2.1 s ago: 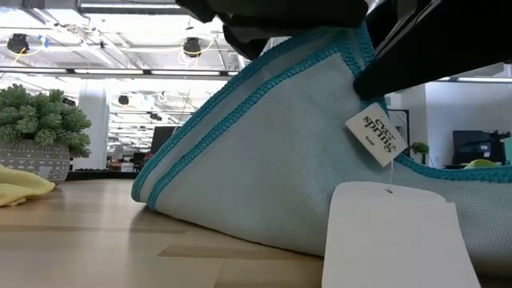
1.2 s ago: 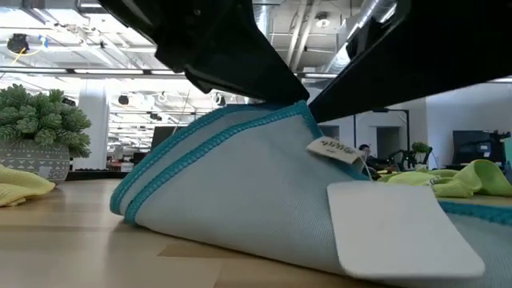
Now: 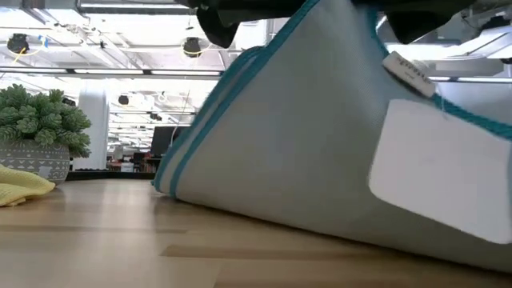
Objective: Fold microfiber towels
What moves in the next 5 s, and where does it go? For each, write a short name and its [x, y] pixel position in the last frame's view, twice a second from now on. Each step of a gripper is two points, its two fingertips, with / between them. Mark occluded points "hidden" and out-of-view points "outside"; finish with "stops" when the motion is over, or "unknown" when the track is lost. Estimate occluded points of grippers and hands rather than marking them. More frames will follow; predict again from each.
light blue towel with teal trim: [360, 150] [359, 150] [359, 159] [361, 175] [363, 190] [366, 195] [369, 196] [376, 198] [383, 202] [381, 202] [377, 210]
robot's left gripper: [349, 2]/[349, 2] outside [364, 11]/outside [320, 54]/[329, 34] [331, 77]/[341, 67] [357, 134]/[373, 140] [356, 164]/[373, 165] [349, 179]/[365, 172] [374, 203]/[388, 189] [359, 164]/[364, 168] [316, 152]/[315, 153]
robot's right gripper: [346, 3]/[345, 5] [348, 16]/[346, 18] [351, 22]/[349, 24] [354, 32]/[352, 34] [374, 89]/[372, 90] [386, 111]/[384, 111] [386, 111]/[384, 111] [389, 113]/[387, 114] [393, 119]/[390, 120] [418, 134]/[401, 136] [430, 178]/[414, 168]

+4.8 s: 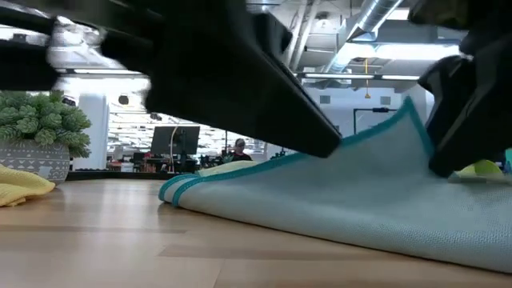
light blue towel with teal trim: [380, 204] [374, 218] [375, 217] [379, 217] [382, 216] [382, 217] [377, 225] [380, 227] stops
robot's left gripper: [339, 149]/[337, 153] [320, 130]/[320, 131] [331, 154]/[332, 154] [320, 165]/[320, 165] [332, 145]/[344, 153] [349, 153]/[364, 160] [361, 204]/[377, 218] [371, 203]/[388, 212] [392, 181]/[413, 187] [389, 183]/[408, 186] [392, 207]/[413, 192]
robot's right gripper: [435, 169]/[413, 162] [431, 183]/[413, 173] [400, 209]/[396, 202] [372, 194]/[368, 190] [385, 159]/[378, 159] [394, 163]/[385, 164] [404, 167]/[400, 166] [405, 176]/[400, 175] [398, 189]/[391, 188] [447, 116]/[431, 122] [463, 51]/[446, 62]

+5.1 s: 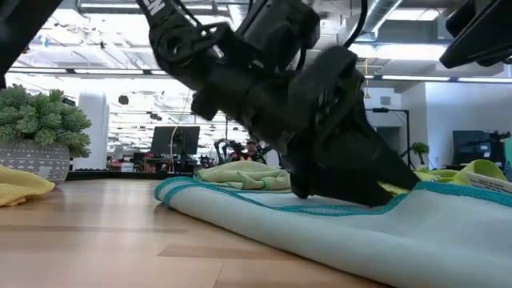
light blue towel with teal trim: [382, 229] [372, 237] [368, 231] [364, 226] [360, 220] [360, 228] [367, 228] [369, 229] [370, 228] [379, 223] [392, 220]
robot's left gripper: [396, 209]/[417, 194] [432, 220]/[459, 211] [442, 224]/[458, 221] [422, 172]/[423, 171] [394, 163]/[395, 163] [353, 188]/[353, 188] [329, 199]/[319, 207] [372, 176]/[367, 195] [371, 185]/[368, 205] [371, 147]/[371, 147] [365, 140]/[366, 140]
robot's right gripper: [459, 53]/[443, 63] [462, 54]/[445, 64] [463, 54]/[446, 64] [441, 86]/[429, 92] [358, 188]/[357, 187] [374, 218]/[374, 216] [389, 221]/[389, 219] [394, 221]/[393, 219] [394, 221]/[393, 219] [407, 200]/[406, 198] [418, 139]/[415, 136]

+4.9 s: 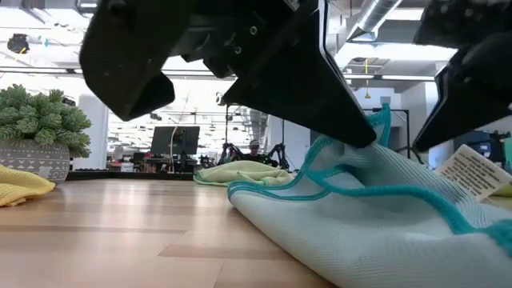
robot's left gripper: [368, 141]/[368, 141] [343, 131]/[343, 131] [351, 135]/[351, 136] [254, 131]/[243, 151] [319, 169]/[312, 192] [346, 175]/[341, 191] [333, 174]/[332, 178] [342, 86]/[342, 86] [347, 156]/[331, 180] [388, 152]/[372, 177] [377, 168]/[362, 187]
robot's right gripper: [418, 148]/[417, 145] [405, 98]/[381, 113] [359, 143]/[350, 148] [363, 152]/[361, 153] [376, 161]/[374, 161] [375, 161]/[373, 161] [373, 154]/[372, 155] [384, 111]/[382, 112] [406, 132]/[404, 133] [408, 136]/[406, 137] [410, 140]/[408, 141]

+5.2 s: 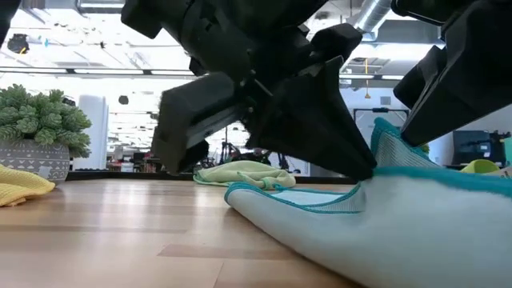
light blue towel with teal trim: [399, 219] [395, 210] [398, 198] [401, 186] [404, 180] [405, 180] [404, 186] [403, 193] [397, 208] [390, 224] [387, 229]
robot's left gripper: [372, 171]/[368, 176] [361, 85]/[361, 85] [344, 63]/[344, 63] [342, 63]/[342, 63] [342, 56]/[342, 56] [356, 47]/[356, 47] [363, 46]/[361, 51] [378, 33]/[371, 49] [377, 53]/[367, 72] [353, 86]/[341, 105] [356, 96]/[345, 111]
robot's right gripper: [410, 140]/[408, 141] [377, 111]/[376, 113] [391, 71]/[389, 73] [390, 70]/[389, 73] [379, 64]/[378, 67] [377, 60]/[375, 63] [379, 59]/[377, 63] [380, 59]/[378, 63] [381, 61]/[379, 65] [407, 132]/[406, 133] [435, 184]/[427, 184]

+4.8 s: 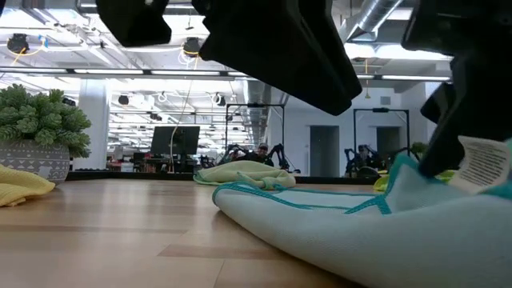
light blue towel with teal trim: [388, 227] [385, 231] [383, 233] [382, 233] [376, 229] [373, 210] [372, 211] [378, 197] [392, 193] [392, 189] [392, 200]
robot's left gripper: [356, 97]/[345, 112] [312, 125]/[302, 143] [265, 178]/[259, 196] [261, 181]/[255, 199] [236, 196]/[221, 212] [264, 153]/[253, 165] [276, 198]/[272, 207] [344, 199]/[349, 200] [385, 194]/[395, 208] [403, 168]/[428, 167] [426, 219]/[457, 215]
robot's right gripper: [426, 171]/[422, 173] [439, 121]/[430, 133] [375, 171]/[371, 180] [369, 200]/[364, 207] [384, 202]/[384, 202] [437, 139]/[436, 140] [419, 161]/[418, 161] [422, 134]/[422, 134] outside outside outside

